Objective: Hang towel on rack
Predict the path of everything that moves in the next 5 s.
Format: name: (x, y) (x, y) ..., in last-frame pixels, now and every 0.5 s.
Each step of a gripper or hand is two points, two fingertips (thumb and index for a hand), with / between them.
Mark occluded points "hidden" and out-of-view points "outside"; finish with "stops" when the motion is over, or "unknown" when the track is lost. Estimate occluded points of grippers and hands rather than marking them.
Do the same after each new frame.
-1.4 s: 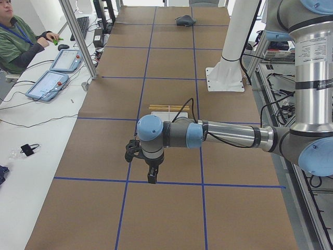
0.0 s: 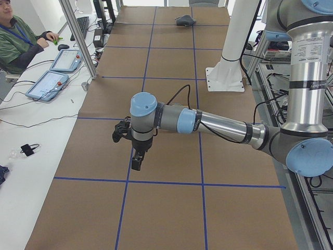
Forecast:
grey towel: (186, 21) (186, 21) (186, 21) (186, 21) (186, 21) (186, 21) (184, 22) (173, 23) (156, 26) (141, 30) (138, 40)
left gripper: (135, 170)/(137, 166) (130, 167)/(132, 163) (125, 165)/(127, 161) (121, 163)/(123, 159) (121, 164)/(123, 159) (121, 164)/(123, 159) (121, 164)/(123, 159) (114, 156)/(116, 152) (103, 144)/(105, 141) (94, 129)/(97, 126) (103, 96)/(105, 95)
right gripper: outside outside outside (173, 15)/(175, 15) (177, 20)/(179, 20) (177, 23)/(179, 23) (175, 20)/(177, 20) (164, 18)/(166, 18) (149, 16)/(151, 16) (136, 16)/(137, 16) (132, 26)/(134, 26)
hand on the left: (46, 40)/(49, 44) (46, 40)/(49, 44) (46, 40)/(49, 44) (46, 40)/(49, 44) (43, 39)/(46, 42) (29, 34)/(27, 32) stops

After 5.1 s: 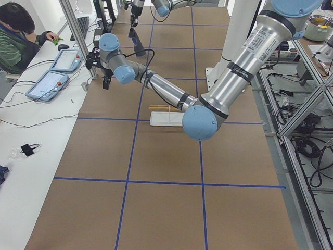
grey towel: (137, 43) (140, 50) (143, 58) (146, 66) (146, 67) (144, 63) (141, 59) (140, 56) (142, 57) stops
left gripper: (105, 89)/(107, 87) (112, 77)/(115, 76) (120, 65)/(123, 64) (128, 54)/(131, 53) (129, 54)/(132, 53) (125, 55)/(129, 54) (123, 55)/(127, 55) (125, 55)/(129, 55) (128, 52)/(132, 52) (132, 50)/(136, 50) (136, 48)/(140, 48)
right gripper: (131, 28)/(133, 28) (133, 35)/(135, 35) (136, 43)/(137, 43) (138, 50)/(140, 50) (139, 50)/(140, 51) (138, 48)/(139, 48) (136, 44)/(137, 44) (135, 41)/(136, 42) (137, 42)/(139, 43) stops

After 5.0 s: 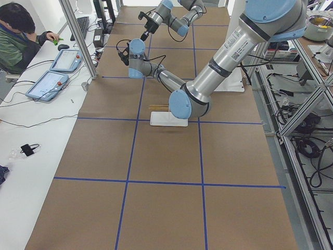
grey towel: (143, 58) hidden hidden hidden hidden hidden (154, 88) (160, 101) (160, 105) (159, 109) (159, 110)
left gripper: (136, 48)/(140, 48) (137, 48)/(140, 48) (137, 48)/(139, 48) (138, 48)/(140, 48) (140, 51)/(141, 51) (144, 63)/(146, 63) (148, 75)/(150, 75) (155, 92)/(157, 92) (154, 98)/(157, 98) (153, 103)/(157, 103) (148, 125)/(152, 124)
right gripper: (139, 43)/(140, 44) (140, 43)/(142, 43) (141, 42)/(143, 43) (139, 40)/(142, 41) (136, 37)/(139, 37) (136, 29)/(139, 29) (136, 21)/(138, 21) (143, 15)/(145, 15) (146, 12)/(148, 12) (148, 9)/(150, 9) (150, 7)/(152, 7)
hand on the left: (29, 35)/(26, 33) (29, 35)/(26, 34) (29, 35)/(26, 34) (33, 36)/(33, 37) (42, 37)/(45, 41) (42, 38)/(45, 41) (43, 38)/(45, 42) (46, 38)/(49, 41) (45, 38)/(48, 41) stops
hand on the right: (52, 40)/(57, 40) (52, 40)/(57, 40) (52, 40)/(57, 40) (52, 40)/(57, 40) (52, 40)/(57, 40) (52, 40)/(57, 40) (52, 39)/(57, 39) (51, 38)/(56, 39) (48, 38)/(52, 39) (45, 37)/(48, 40) (43, 37)/(47, 40)

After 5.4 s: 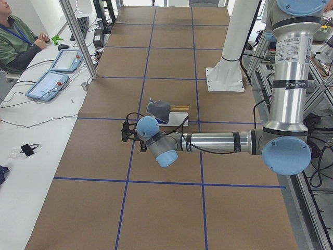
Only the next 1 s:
left gripper: (143, 151)/(145, 148) (138, 166)/(140, 163) (134, 182)/(136, 177)

